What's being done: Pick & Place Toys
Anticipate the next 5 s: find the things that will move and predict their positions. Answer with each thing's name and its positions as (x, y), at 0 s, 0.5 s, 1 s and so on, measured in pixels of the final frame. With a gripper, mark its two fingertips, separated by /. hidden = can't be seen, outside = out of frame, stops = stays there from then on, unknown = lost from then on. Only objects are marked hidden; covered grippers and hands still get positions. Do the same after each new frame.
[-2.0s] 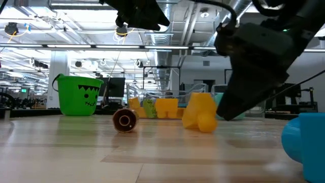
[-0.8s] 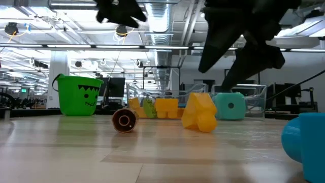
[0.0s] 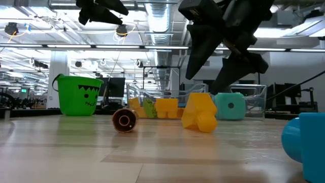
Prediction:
yellow toy block: (200, 113) (179, 114) (173, 114) (167, 114) (164, 113) (163, 113) (163, 113) (163, 113) (162, 113) (162, 114) (179, 112)
robot's right gripper: (189, 81)/(211, 95) (177, 117)/(201, 123) (162, 95)/(184, 101) (145, 92)/(168, 99) (157, 104)/(168, 100) (169, 112)/(165, 101) (166, 110)/(160, 105) (164, 109)/(157, 106) (168, 136)/(160, 130) (168, 135)/(163, 132) (183, 128)/(178, 126)

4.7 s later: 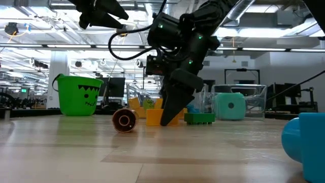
yellow toy block: (162, 114) (190, 110) (201, 86) (188, 45) (178, 45) (177, 76) (178, 89) (178, 89) (178, 93) (179, 99) (180, 99)
robot's right gripper: (170, 135)/(165, 133) (188, 125)/(185, 120) (211, 114)/(210, 102) (183, 46)/(189, 44) (172, 50)/(179, 50) (173, 81)/(180, 82) (174, 95)/(181, 95) (173, 94)/(180, 95) (173, 94)/(180, 95) (172, 94)/(181, 95) (172, 90)/(181, 92)

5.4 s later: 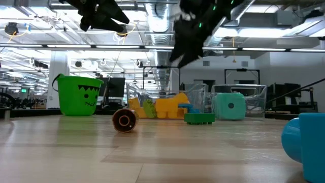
robot's right gripper: (170, 62)/(177, 68) (174, 24)/(177, 41) (200, 6)/(198, 27) (233, 53)/(233, 58) (229, 63)/(231, 66) (292, 75)/(289, 78) outside outside/(316, 70) outside outside outside

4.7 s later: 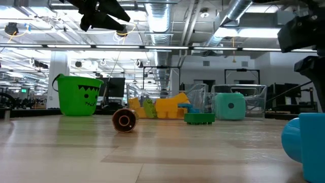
small green block: hidden hidden hidden hidden hidden (294, 114) (245, 87) (202, 60) (190, 65) (189, 77) (189, 82)
robot's right gripper: outside outside outside outside outside (305, 127)/(292, 125) (243, 87)/(238, 88) (194, 58)/(196, 59) (187, 65)/(191, 67) (184, 83)/(188, 83) (184, 82)/(188, 83)

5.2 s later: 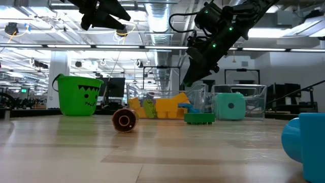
small green block: (188, 82) (192, 106) (194, 111) stops
long green studded brick: (199, 118) (199, 118) (199, 118) (199, 118) (199, 118) (199, 118) (199, 118) (199, 118) (201, 118) (203, 118) (200, 109)
robot's right gripper: (184, 82)/(188, 83) (183, 82)/(189, 84) (182, 81)/(188, 83) (185, 68)/(186, 72) (205, 88)/(198, 88) (199, 114)/(194, 110) (197, 112)/(193, 108) (198, 114)/(193, 109) (198, 114)/(193, 110) (200, 134)/(195, 128) (200, 132)/(197, 128)

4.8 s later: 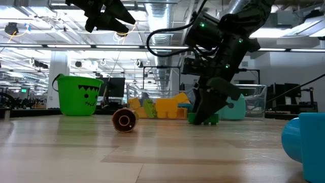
long green studded brick: (203, 118) (196, 94) (188, 69) (189, 68) (190, 76) (191, 92) (192, 102) stops
robot's left gripper: (129, 30)/(135, 23) (129, 30)/(135, 23) (129, 31)/(135, 23) (129, 31)/(135, 23) (129, 31)/(135, 23) (129, 31)/(136, 24) (129, 32)/(135, 24) (137, 24)/(127, 7) (152, 67)/(132, 57) (147, 113)/(131, 115) (139, 118)/(128, 118)
robot's right gripper: (200, 132)/(196, 127) (201, 126)/(198, 124) (173, 60)/(176, 61) (179, 69)/(184, 69) (180, 78)/(183, 79) (179, 78)/(184, 78) (174, 68)/(178, 70) (185, 24)/(186, 34) (198, 3)/(196, 19) (198, 6)/(196, 21) (200, 9)/(198, 24)

